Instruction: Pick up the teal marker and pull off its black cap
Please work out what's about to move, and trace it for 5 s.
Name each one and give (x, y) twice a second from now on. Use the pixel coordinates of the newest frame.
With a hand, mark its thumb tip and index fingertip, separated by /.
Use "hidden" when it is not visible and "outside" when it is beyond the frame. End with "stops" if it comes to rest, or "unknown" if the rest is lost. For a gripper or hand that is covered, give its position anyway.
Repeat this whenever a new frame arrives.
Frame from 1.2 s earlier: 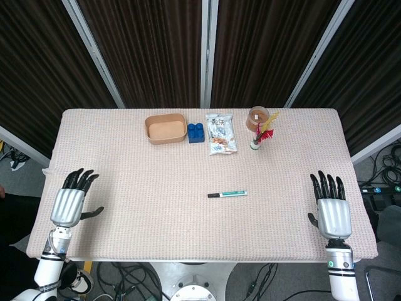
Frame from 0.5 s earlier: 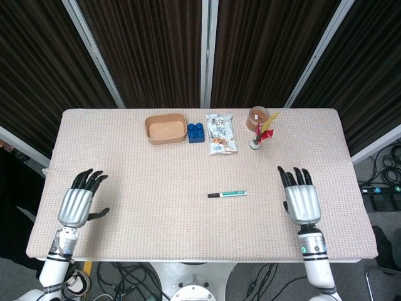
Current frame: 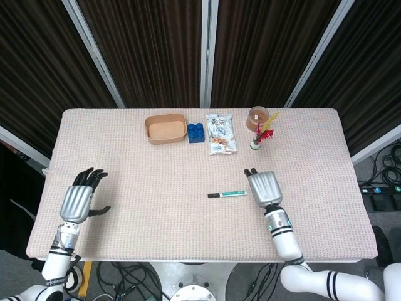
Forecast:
teal marker: (229, 194) (229, 194) (229, 194) (229, 194) (229, 193) (226, 175) (220, 157) (207, 156) (196, 161) (190, 162) (186, 163)
black marker cap: (214, 196) (214, 196) (214, 196) (214, 196) (214, 195) (210, 176) (203, 157) (189, 156) (179, 161) (173, 163) (169, 163)
left robot hand: (110, 207)/(107, 174) (111, 208)/(109, 175) (109, 209)/(107, 176) (107, 208)/(104, 175) (106, 208)/(103, 175) (111, 187)/(108, 155) (127, 167)/(125, 137) (170, 171)/(172, 148) (169, 170)/(168, 150) (168, 169)/(166, 154) (168, 169)/(167, 158)
right robot hand: (252, 189)/(246, 171) (240, 195)/(235, 181) (238, 197)/(233, 186) (237, 197)/(232, 188) (237, 196)/(232, 188) (235, 178)/(231, 169) (229, 160)/(226, 151) (214, 160)/(211, 150) (204, 164)/(201, 153) (197, 166)/(194, 155) (193, 166)/(190, 155)

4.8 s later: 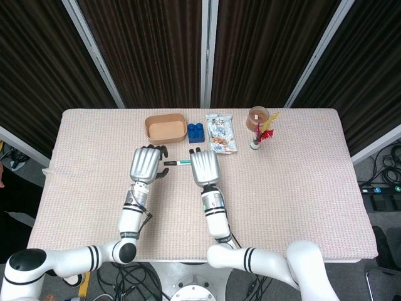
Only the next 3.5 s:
teal marker: (187, 162) (185, 163) (184, 163) (186, 162) (213, 172) (225, 189) stops
black marker cap: (170, 163) (167, 164) (167, 164) (167, 164) (142, 169) (140, 186) stops
left robot hand: (168, 169)/(167, 157) (169, 167)/(167, 159) (169, 166)/(167, 161) (168, 166)/(165, 161) (144, 171)/(140, 167) (142, 195)/(141, 178) (128, 180)/(124, 157) (98, 220)/(96, 188)
right robot hand: (194, 166)/(191, 155) (191, 166)/(189, 156) (191, 166)/(188, 156) (193, 165)/(190, 154) (221, 175)/(218, 165) (231, 191)/(228, 178) (241, 192)/(236, 166) (291, 227)/(286, 189)

